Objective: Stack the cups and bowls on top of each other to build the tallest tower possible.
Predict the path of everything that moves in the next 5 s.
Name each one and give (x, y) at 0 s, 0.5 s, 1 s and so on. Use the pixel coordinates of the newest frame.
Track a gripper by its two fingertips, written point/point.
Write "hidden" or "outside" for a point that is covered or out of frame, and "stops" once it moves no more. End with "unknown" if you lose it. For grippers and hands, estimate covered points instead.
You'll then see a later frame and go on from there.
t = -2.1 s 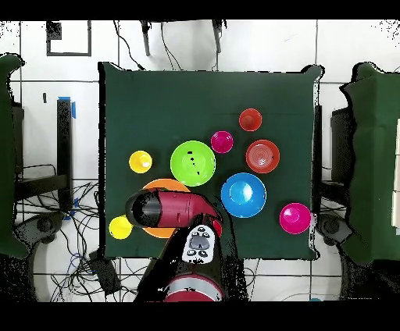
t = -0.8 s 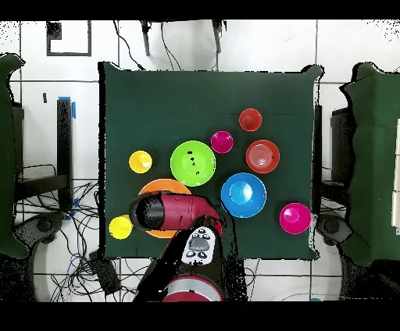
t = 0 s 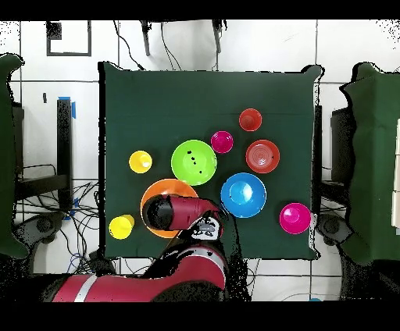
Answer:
gripper: (177, 202)/(188, 204) (179, 201)/(190, 202) (179, 199)/(190, 200) (175, 189)/(186, 190) (165, 186)/(177, 188) (161, 188)/(172, 191) (159, 190)/(170, 192) (160, 193)/(171, 195) (161, 199)/(172, 201) (160, 200)/(170, 203) (158, 195)/(169, 198)

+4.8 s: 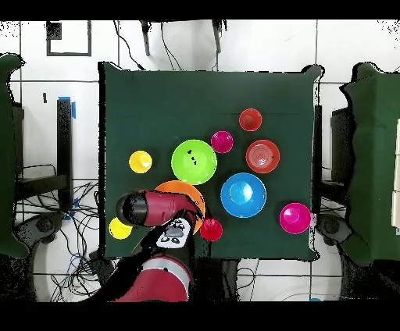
large orange bowl: (176, 210) (176, 210) (176, 210) (175, 210) (171, 208) (168, 205) stops
gripper: (159, 198)/(170, 200) (156, 193)/(167, 196) (155, 193)/(166, 196) (155, 191)/(166, 194) (151, 189)/(162, 191) (147, 187)/(159, 189) (144, 185)/(156, 188) (143, 187)/(155, 189) (144, 187)/(155, 190) (143, 186)/(155, 189) (142, 184)/(154, 187)

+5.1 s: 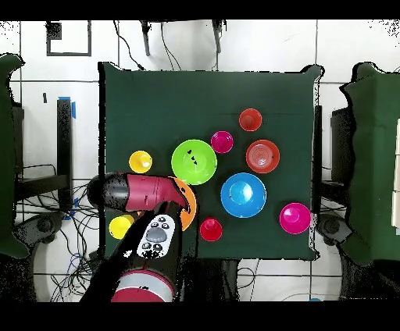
gripper: (142, 184)/(154, 187) (140, 186)/(152, 189) (139, 188)/(150, 191) (138, 187)/(150, 190) (138, 184)/(150, 187) (141, 187)/(152, 190) (142, 189)/(153, 192) (143, 190)/(153, 192) (142, 191)/(153, 194) (143, 194)/(154, 197) (144, 195)/(154, 198)

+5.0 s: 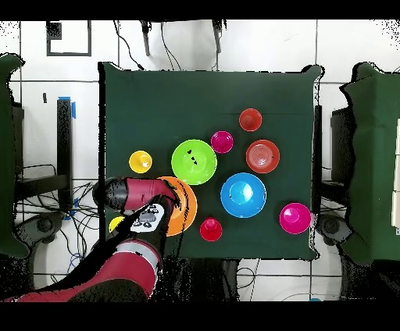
large orange bowl: (168, 206) (168, 206) (171, 208) (173, 208) (172, 208) (170, 205) (165, 198) (163, 193) (165, 195) (173, 193) (186, 195)
gripper: (144, 195)/(154, 198) (144, 195)/(154, 198) (148, 196)/(151, 197) (152, 195)/(152, 195) (152, 194)/(152, 195) (148, 188)/(148, 188) (142, 185)/(142, 185) (136, 186)/(136, 186) (132, 188)/(132, 188) (143, 185)/(143, 185) (165, 185)/(165, 185)

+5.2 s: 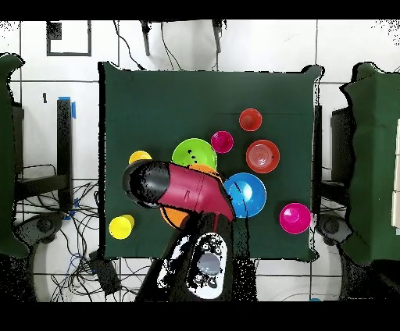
large orange bowl: (193, 197) (191, 198) (191, 198) (194, 198) (197, 197) (196, 196) (195, 197) (197, 197) (198, 194) (202, 185) (204, 175)
gripper: (168, 184)/(168, 184) (166, 187)/(166, 187) (163, 189)/(163, 189) (168, 189)/(168, 189) (171, 189)/(171, 189) (171, 186)/(171, 186) (176, 179)/(176, 179) (180, 177)/(180, 177) (179, 176)/(179, 176) (177, 174)/(177, 174) (176, 166)/(176, 166)

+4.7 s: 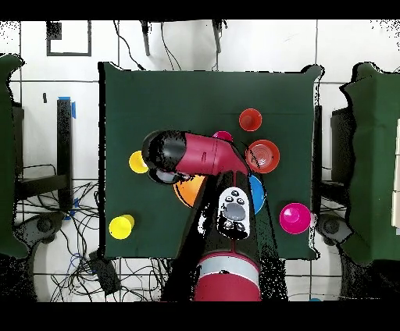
large orange bowl: (204, 179) (203, 173) (202, 172) (201, 171) (201, 171) (200, 172) (202, 174) (204, 174) (202, 171) (202, 161) (201, 162)
gripper: (176, 171)/(176, 171) (175, 164)/(175, 164) (175, 162)/(175, 162) (175, 162)/(175, 162) (174, 162)/(174, 162) (173, 164)/(173, 164) (175, 167)/(175, 167) (177, 167)/(177, 167) (174, 165)/(174, 165) (175, 152)/(175, 152) (175, 152)/(175, 152)

